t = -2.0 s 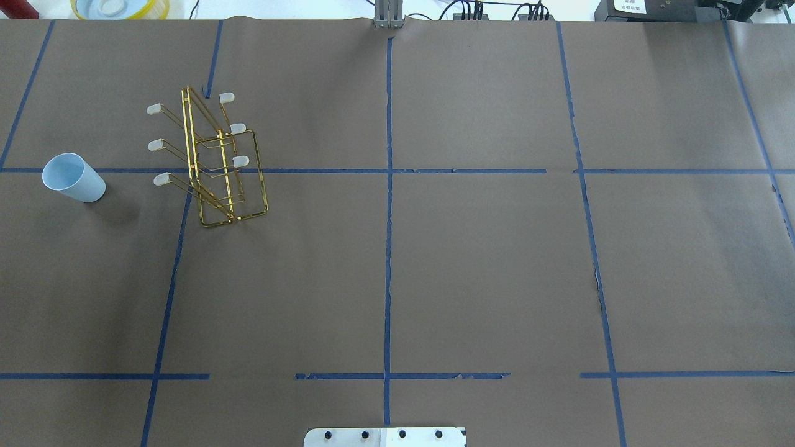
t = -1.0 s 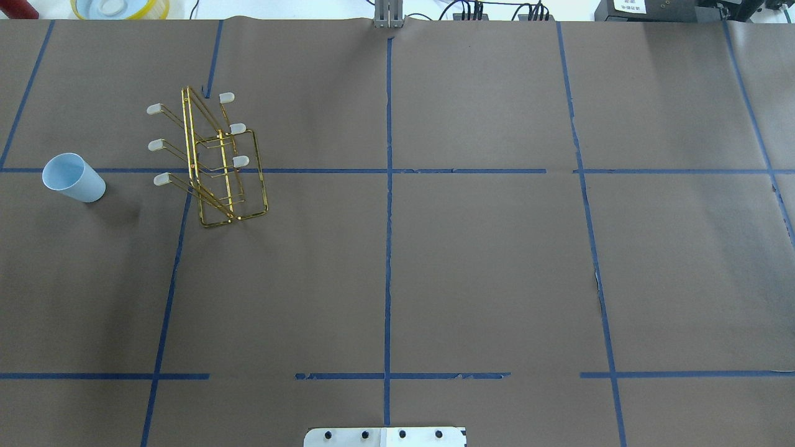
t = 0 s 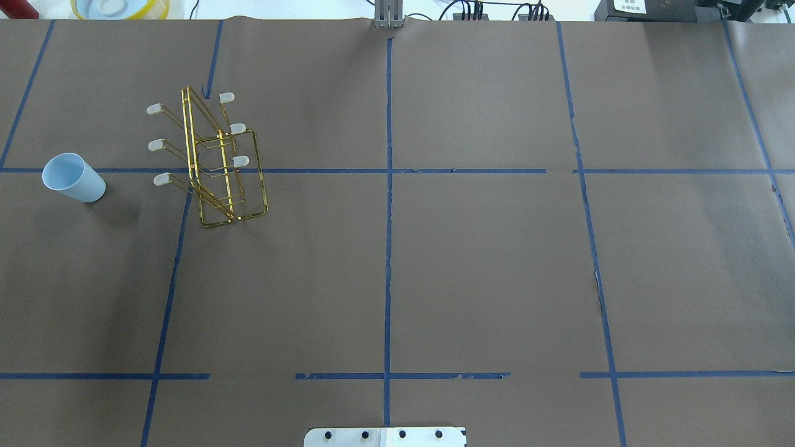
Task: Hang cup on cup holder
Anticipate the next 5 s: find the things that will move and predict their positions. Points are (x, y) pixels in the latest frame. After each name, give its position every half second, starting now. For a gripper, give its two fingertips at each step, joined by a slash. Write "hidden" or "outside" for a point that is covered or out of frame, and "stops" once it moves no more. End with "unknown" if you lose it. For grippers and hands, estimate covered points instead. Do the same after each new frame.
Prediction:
robot's left gripper: outside outside outside outside outside outside/(5, 113) (15, 137)/(65, 133) (12, 162)/(63, 155) (27, 188)/(77, 181) (22, 201)/(74, 196) (33, 203)/(84, 200)

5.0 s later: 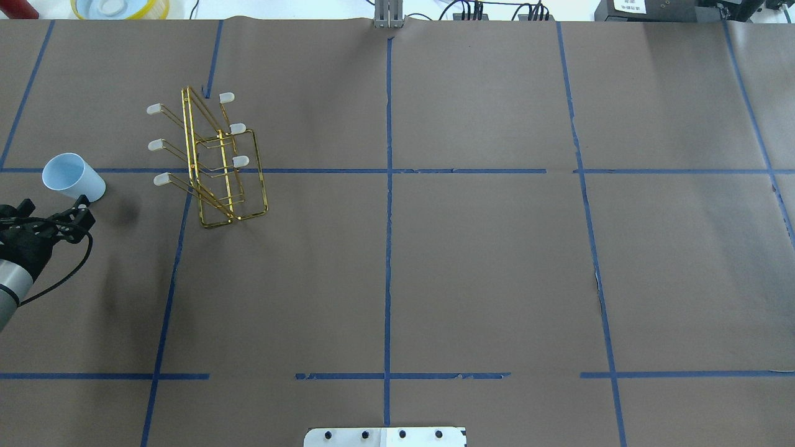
light blue cup: (75, 178) (75, 178) (75, 178) (75, 176) (75, 175) (75, 173) (75, 170) (76, 168) (76, 169) (79, 168) (69, 155)
robot's left gripper: (34, 203)/(85, 200) (49, 211)/(98, 209) (41, 205)/(89, 204) (47, 192)/(94, 193) (56, 179)/(102, 180) (56, 173)/(101, 174) (62, 171)/(104, 173) (68, 170)/(107, 172) (71, 172)/(108, 174) (79, 173)/(109, 174) (91, 165)/(120, 168)

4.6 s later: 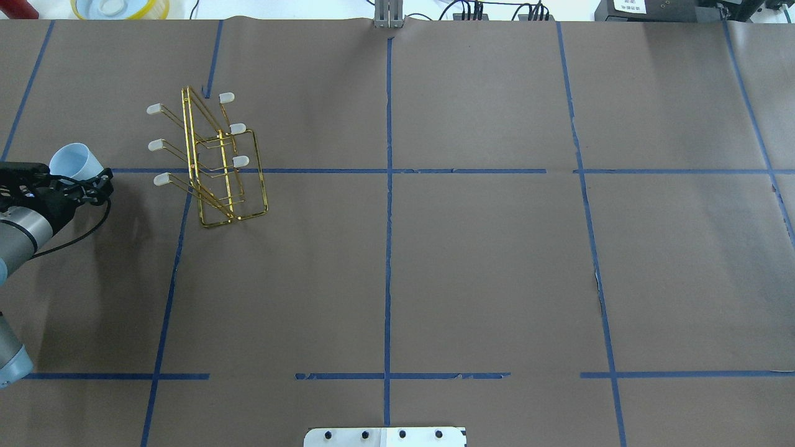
light blue cup: (79, 168) (66, 152) (52, 137) (38, 116) (41, 108) (45, 102) (33, 90) (12, 82) (6, 93) (2, 104) (37, 123)
robot's left gripper: (80, 172)/(110, 174) (91, 163)/(121, 166) (63, 147)/(98, 161) (35, 107)/(75, 133) (33, 94)/(71, 126) (35, 87)/(71, 123) (12, 57)/(43, 98) outside outside outside (25, 102)/(0, 119)

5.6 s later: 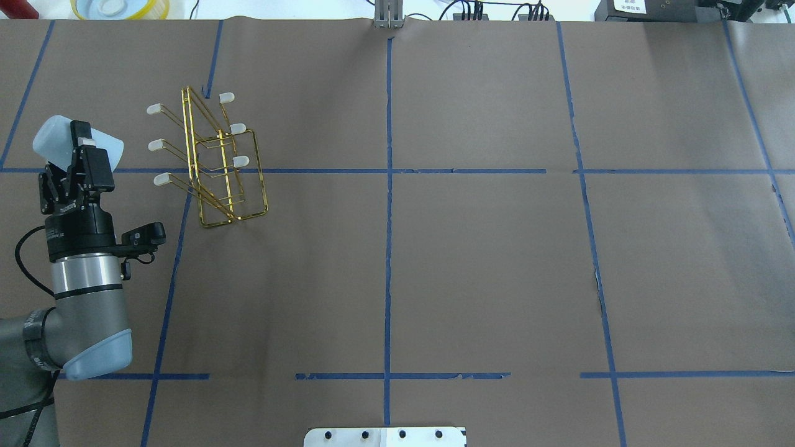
light blue cup: (78, 145) (100, 150) (117, 154) (125, 156) (129, 158) (133, 164) (140, 174) (144, 178) (149, 180) (156, 183) (164, 188)
robot's left gripper: (78, 123)/(55, 137) (105, 130)/(81, 143) (118, 134)/(94, 146) (128, 136)/(103, 147) (131, 138)/(106, 149) (137, 145)/(111, 155) (145, 156)/(119, 165) (148, 160)/(122, 168) (154, 160)/(128, 169) (157, 160)/(131, 169) (161, 163)/(128, 175)

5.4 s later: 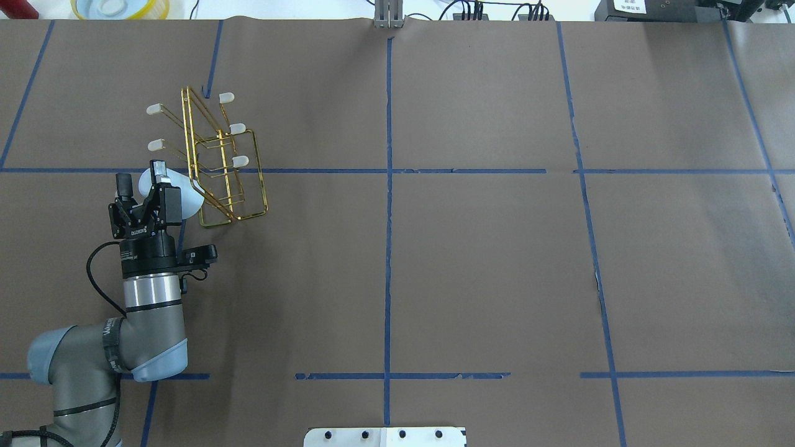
robot's left gripper: (155, 161)/(124, 174) (123, 157)/(92, 171) (70, 156)/(61, 172) (21, 158)/(64, 175) (6, 158)/(79, 174) (27, 164)/(99, 177) (68, 189)/(120, 193) (61, 195)/(110, 199) (56, 190)/(103, 201) outside/(45, 202) outside

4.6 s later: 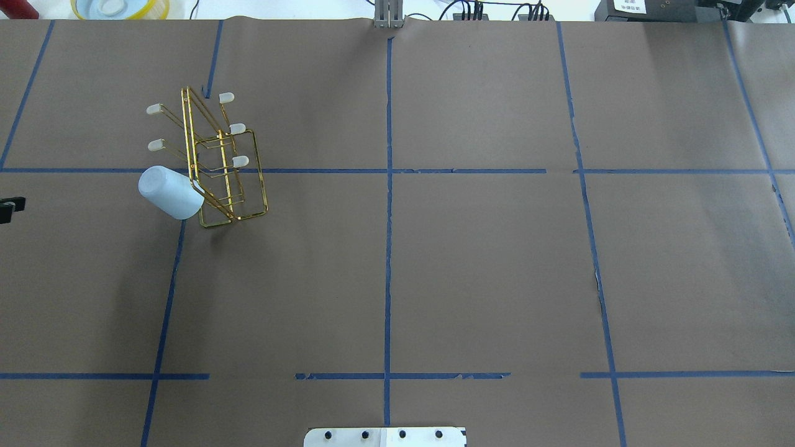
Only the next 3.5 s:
robot's left gripper: outside/(26, 203) outside outside outside outside outside outside outside

